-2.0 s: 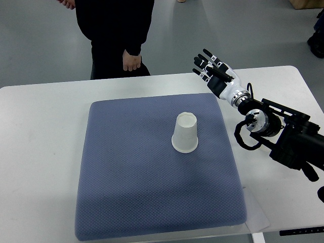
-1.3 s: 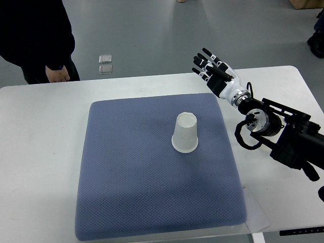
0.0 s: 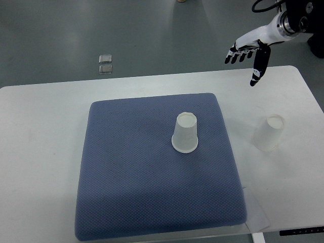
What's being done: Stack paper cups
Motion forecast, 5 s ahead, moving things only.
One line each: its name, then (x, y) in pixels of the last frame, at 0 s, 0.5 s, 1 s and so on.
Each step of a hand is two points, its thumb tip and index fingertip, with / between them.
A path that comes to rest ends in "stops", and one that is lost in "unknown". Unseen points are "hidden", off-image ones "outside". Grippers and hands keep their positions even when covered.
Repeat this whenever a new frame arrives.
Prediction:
white paper cup: (268, 133) (268, 133) (268, 133) (268, 133) (268, 133) (268, 133) (268, 133) (268, 133) (268, 134) (268, 134) (272, 123)
five-fingered robot hand: (252, 85)/(226, 63) (273, 80)/(240, 58) (294, 74)/(254, 54) (299, 103)/(264, 85) (292, 115)/(267, 94) (287, 129)/(265, 106) (283, 136)/(263, 113) (281, 138)/(262, 116) (279, 137)/(263, 119) (277, 135)/(264, 122) (282, 124)/(269, 111)

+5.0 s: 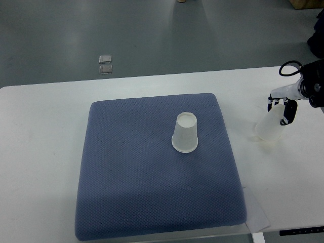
white paper cup: (272, 123) (292, 67) (298, 42) (277, 37) (202, 70) (183, 90) (181, 99) (183, 104) (183, 106) (182, 109) (185, 111)
five-fingered robot hand: (282, 124)/(269, 111) (305, 65)/(287, 51) (314, 37)/(293, 25) (293, 33)/(270, 20) (215, 66)/(193, 54) (194, 86)/(174, 75) (192, 96)/(172, 84) (193, 101)/(174, 90) (192, 104)/(174, 93) (192, 106)/(173, 95) (193, 109)/(173, 97)

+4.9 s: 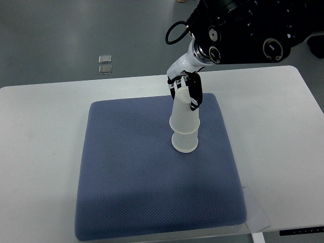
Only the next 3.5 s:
white paper cup: (185, 111) (186, 110) (186, 110) (185, 127) (185, 131) stops
five-fingered robot hand: (192, 109)/(173, 98) (194, 108)/(175, 96) (194, 108)/(175, 97) (195, 110)/(173, 95) (194, 94)/(173, 75) (184, 41)/(181, 18) (205, 33)/(211, 15) (211, 45)/(220, 31)

